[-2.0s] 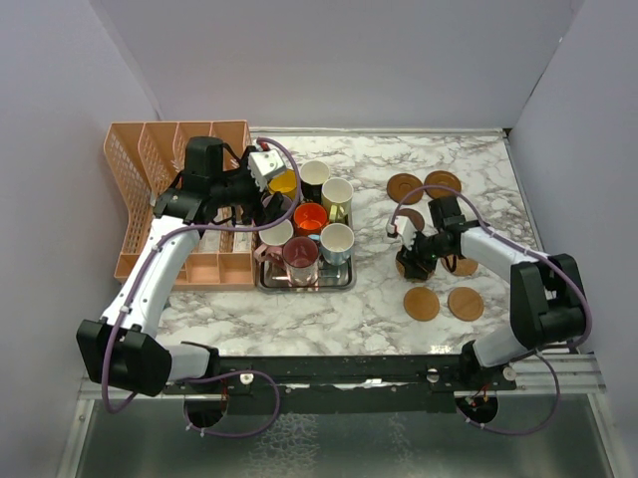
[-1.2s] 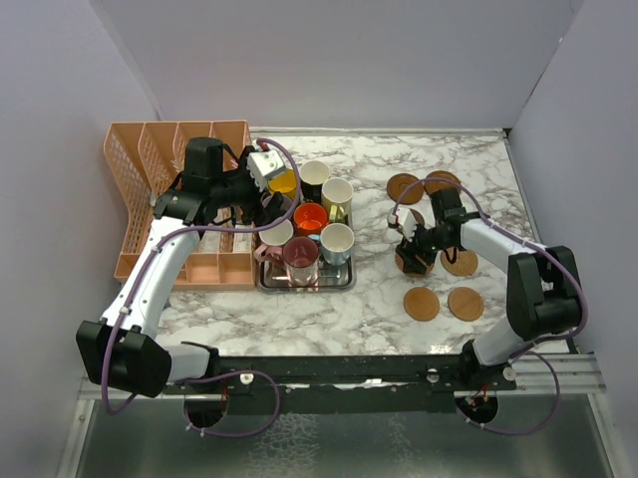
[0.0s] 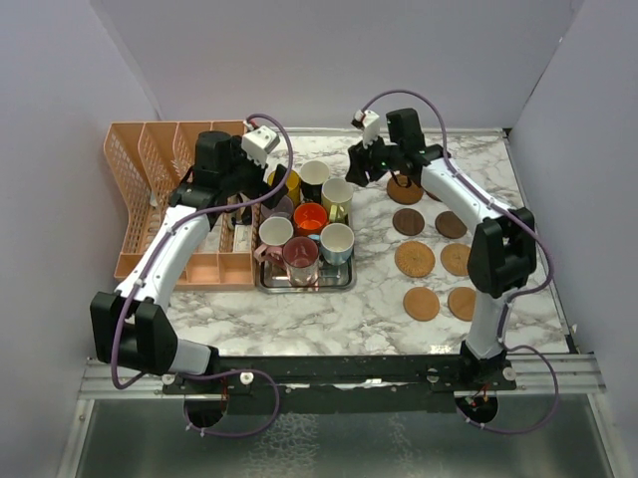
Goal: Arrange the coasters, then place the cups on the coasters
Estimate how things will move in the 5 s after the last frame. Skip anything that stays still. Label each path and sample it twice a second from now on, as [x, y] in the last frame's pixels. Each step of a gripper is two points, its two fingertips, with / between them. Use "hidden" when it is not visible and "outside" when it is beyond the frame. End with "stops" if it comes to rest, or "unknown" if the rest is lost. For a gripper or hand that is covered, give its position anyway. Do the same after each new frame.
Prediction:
light green mug: [337, 198] [337, 198] [337, 198] [346, 192] [361, 181] [400, 164] [409, 173] [446, 166] [447, 170] stops
robot's right gripper: [346, 178]/[357, 169] [340, 185]/[350, 178] [342, 189]/[347, 185] [344, 188]/[346, 187] [354, 179]/[356, 177] [409, 154]/[412, 154] [420, 164]/[422, 164] [457, 159]/[460, 159] [459, 164]/[462, 164] stops

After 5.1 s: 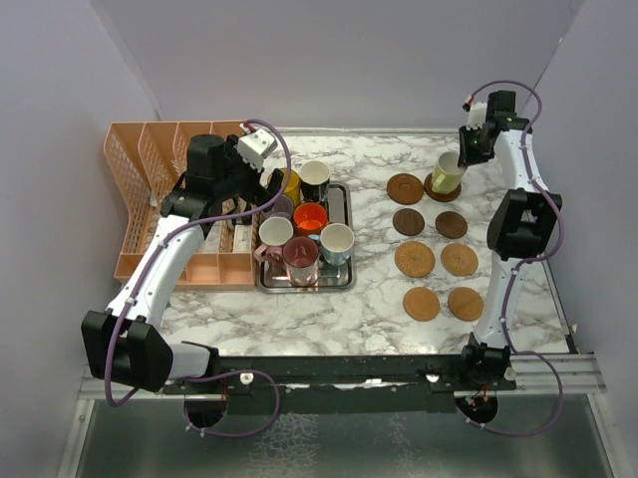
light blue mug: [336, 244] [336, 244] [336, 244] [336, 244] [336, 244] [337, 244] [339, 244] [340, 241] [341, 237] [346, 231] [359, 221]
robot's left gripper: [255, 166]/[283, 189] [266, 172]/[292, 194] [280, 163]/[305, 180] [277, 161]/[304, 180] [248, 151]/[281, 172] [246, 153]/[279, 174] stops
robot's right gripper: [458, 165]/[463, 165] [454, 155]/[467, 154] [456, 130]/[471, 126] [363, 204]/[372, 191] [341, 234]/[350, 219] [348, 234]/[353, 228] [350, 231]/[352, 229] [350, 228]/[352, 227] [352, 219]/[353, 218] [355, 217]/[356, 216] [368, 207]/[369, 206]

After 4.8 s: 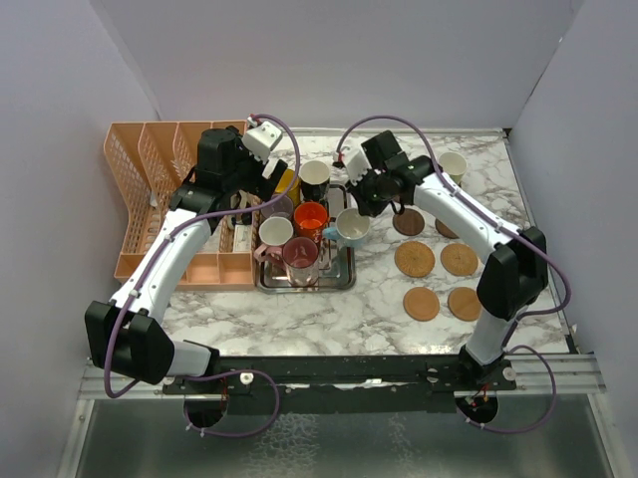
light blue mug: [350, 227] [375, 204] [395, 181] [401, 178] [407, 180] stops
robot's right gripper: [361, 212]/[362, 211] [388, 189]/[389, 188] [401, 166]/[402, 165] [410, 162]/[410, 160] [414, 163]/[415, 162] [416, 166]/[417, 164] [416, 164]/[417, 163] [415, 163]/[417, 160] [415, 161]/[417, 156] [418, 155]/[424, 149] [422, 167]/[430, 163]

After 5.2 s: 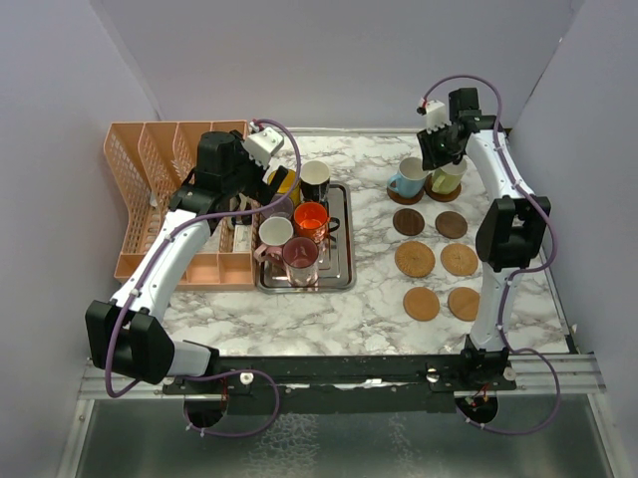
robot's left gripper: [249, 161]/[279, 184] [249, 161]/[279, 184] [249, 161]/[279, 185] [249, 162]/[279, 185] [249, 162]/[279, 185] [249, 162]/[279, 185] [249, 162]/[279, 185] [249, 163]/[279, 186] [263, 167]/[290, 187] [292, 159]/[315, 172] [295, 164]/[309, 171]
robot's right gripper: [424, 168]/[432, 164] [424, 167]/[432, 163] [423, 171]/[428, 168] [422, 169]/[426, 168] [422, 167]/[424, 166] [422, 163]/[423, 163] [422, 163]/[424, 162] [422, 156]/[429, 153] [414, 146]/[424, 141] [405, 166]/[413, 160] [405, 171]/[413, 166]

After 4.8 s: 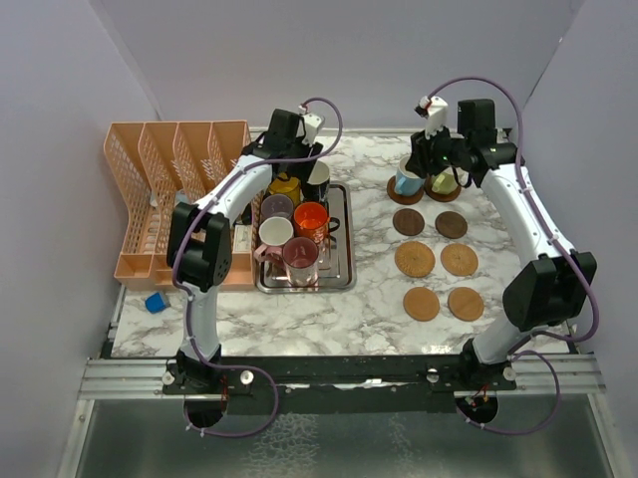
black mug with white interior: [314, 180] [315, 181] [320, 183] [341, 179] [363, 172] [365, 177] [370, 184] [379, 196] [417, 203] [448, 215] [455, 215]
robot's left gripper: [292, 163]/[310, 172] [300, 170]/[306, 173] [310, 169]/[311, 170] [329, 165]/[330, 166] [346, 157]/[348, 158] [351, 163]/[353, 163] [357, 163]/[359, 164] [364, 157]/[379, 170] [357, 160]/[375, 189] [346, 163]/[365, 196] [344, 164]/[361, 198]
robot's right gripper: [406, 167]/[415, 161] [405, 173]/[412, 168] [400, 177]/[410, 170] [377, 169]/[394, 160] [371, 163]/[384, 159] [374, 165]/[382, 163] [378, 171]/[381, 170] [387, 187]/[390, 186] [426, 192]/[430, 191] [465, 206]/[469, 206] [470, 206]/[474, 206]

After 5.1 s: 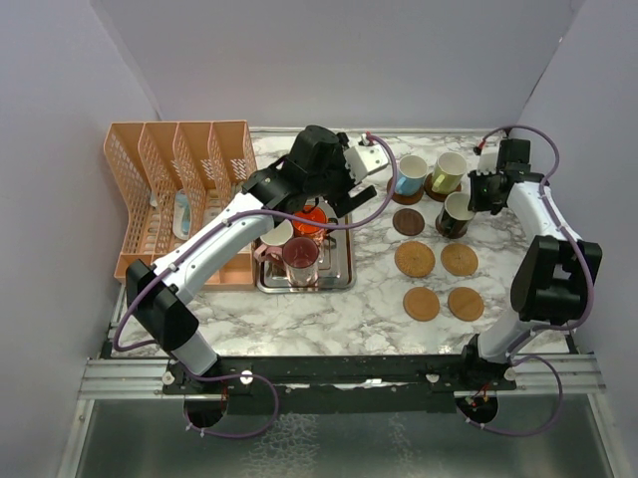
robot's left gripper: [343, 166]/[361, 199] [343, 167]/[360, 200] [342, 167]/[359, 201] [342, 167]/[359, 201] [342, 167]/[359, 201] [336, 171]/[353, 205] [294, 160]/[317, 189] [282, 170]/[305, 193] [280, 199]/[295, 218] [271, 218]/[278, 237] [305, 225]/[307, 249]
robot's right gripper: [470, 208]/[474, 207] [473, 209]/[476, 209] [471, 209]/[475, 209] [471, 208]/[475, 207] [471, 208]/[475, 208] [468, 201]/[478, 201] [466, 178]/[484, 176] [452, 175]/[468, 170] [438, 188]/[453, 181] [435, 191]/[448, 184] [434, 194]/[447, 187]

